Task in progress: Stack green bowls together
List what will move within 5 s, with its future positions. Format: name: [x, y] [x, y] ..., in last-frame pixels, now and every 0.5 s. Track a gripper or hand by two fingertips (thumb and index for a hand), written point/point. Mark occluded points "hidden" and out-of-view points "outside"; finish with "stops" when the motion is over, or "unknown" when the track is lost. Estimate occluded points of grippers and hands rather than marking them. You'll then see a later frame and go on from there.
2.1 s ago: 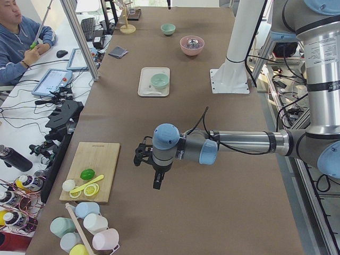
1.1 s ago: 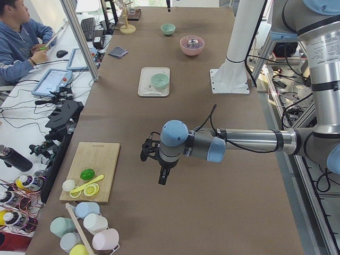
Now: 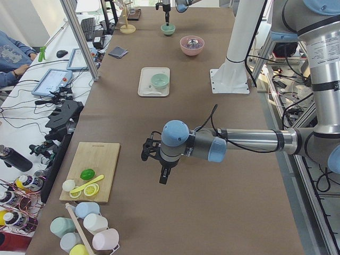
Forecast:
green bowl: [168, 29] [164, 31] [162, 41] [160, 53] [159, 64] [159, 73] [159, 79] stops
left gripper: [163, 184]/[164, 181] [163, 184]/[164, 181] [163, 185]/[164, 181] [163, 185]/[164, 182] [164, 185]/[165, 182] [164, 185]/[165, 181] [165, 181]/[166, 178] [172, 167]/[173, 161] [174, 161]/[175, 156] [176, 156]/[177, 150] [175, 138]/[176, 133]
right gripper: [167, 26]/[168, 25] [164, 27]/[165, 26] [163, 38]/[164, 37] [163, 49]/[164, 48] [163, 61]/[164, 60] [163, 65]/[165, 63] [161, 64]/[166, 62] [156, 40]/[163, 38] [157, 37]/[163, 34] [159, 33]/[164, 30] [160, 30]/[165, 27]
hand on the left: [25, 66]/[30, 66] [21, 70]/[26, 71] [20, 72]/[25, 72] stops

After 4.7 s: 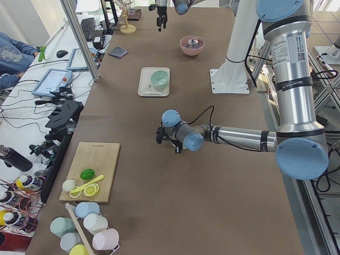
green bowl: hidden [171, 101] [168, 96] [163, 86] [159, 78] stops
left gripper: [177, 153]/[178, 148] [173, 124]/[174, 121] [168, 105]/[169, 102] [164, 93]/[164, 90] [160, 82]/[160, 79] [160, 86]/[161, 82] [161, 112]/[162, 107] [162, 146]/[163, 142] [169, 174]/[170, 170] [175, 199]/[176, 196] [175, 201]/[177, 197]
right gripper: [159, 31]/[165, 29] [161, 28]/[165, 25] [162, 26]/[165, 22] [163, 23]/[165, 20] [164, 21]/[165, 18] [164, 20]/[166, 18] [167, 18]/[167, 16] [169, 15]/[169, 13] [173, 13]/[173, 11] [176, 10]/[176, 8] [175, 10]/[175, 8]

